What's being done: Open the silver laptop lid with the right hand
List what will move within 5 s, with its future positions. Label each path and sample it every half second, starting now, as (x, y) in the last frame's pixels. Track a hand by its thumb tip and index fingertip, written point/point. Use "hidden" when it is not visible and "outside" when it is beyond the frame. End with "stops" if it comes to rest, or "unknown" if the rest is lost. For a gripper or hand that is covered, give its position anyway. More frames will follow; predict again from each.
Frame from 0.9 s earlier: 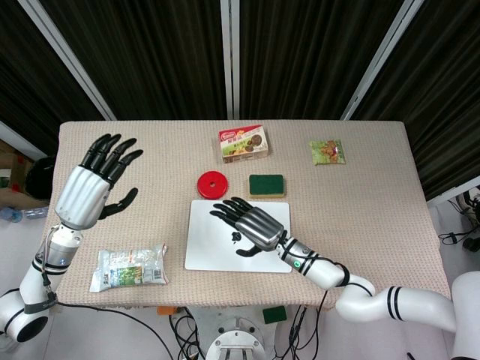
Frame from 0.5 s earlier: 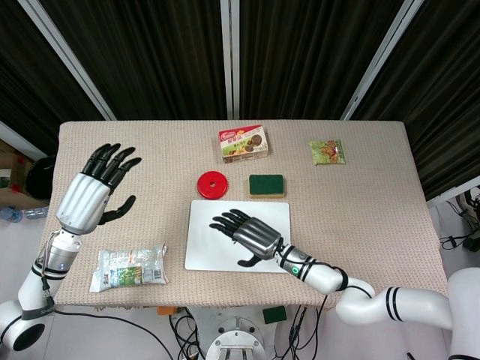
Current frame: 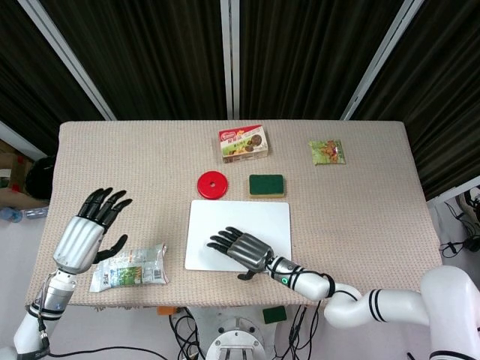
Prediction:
silver laptop: (238, 236) (238, 236) (236, 226) (235, 214) (235, 209) (234, 207) (233, 207) (234, 207) (235, 206) (236, 204) (239, 194)
red disc: (212, 184) (212, 184) (213, 175) (213, 165) (213, 160) (214, 158) (214, 157) (214, 156) (214, 156) (214, 156) hidden
green and yellow sponge: (266, 186) (266, 186) (267, 181) (267, 173) (268, 169) (268, 169) (268, 169) (269, 168) (269, 168) (269, 168) hidden
left robot hand: (125, 236)/(131, 200) (125, 243)/(130, 208) (122, 251)/(127, 216) (131, 262)/(136, 230) (150, 265)/(160, 235) (169, 262)/(182, 234) (183, 259)/(198, 232) (188, 257)/(203, 232) stops
right robot hand: (239, 277)/(208, 245) (239, 274)/(211, 241) (236, 261)/(210, 232) (234, 246)/(211, 216) (232, 236)/(210, 204) (230, 231)/(208, 200) (229, 228)/(208, 196) (231, 223)/(211, 189) (242, 211)/(224, 170) (254, 187)/(242, 146) (272, 158)/(269, 121)

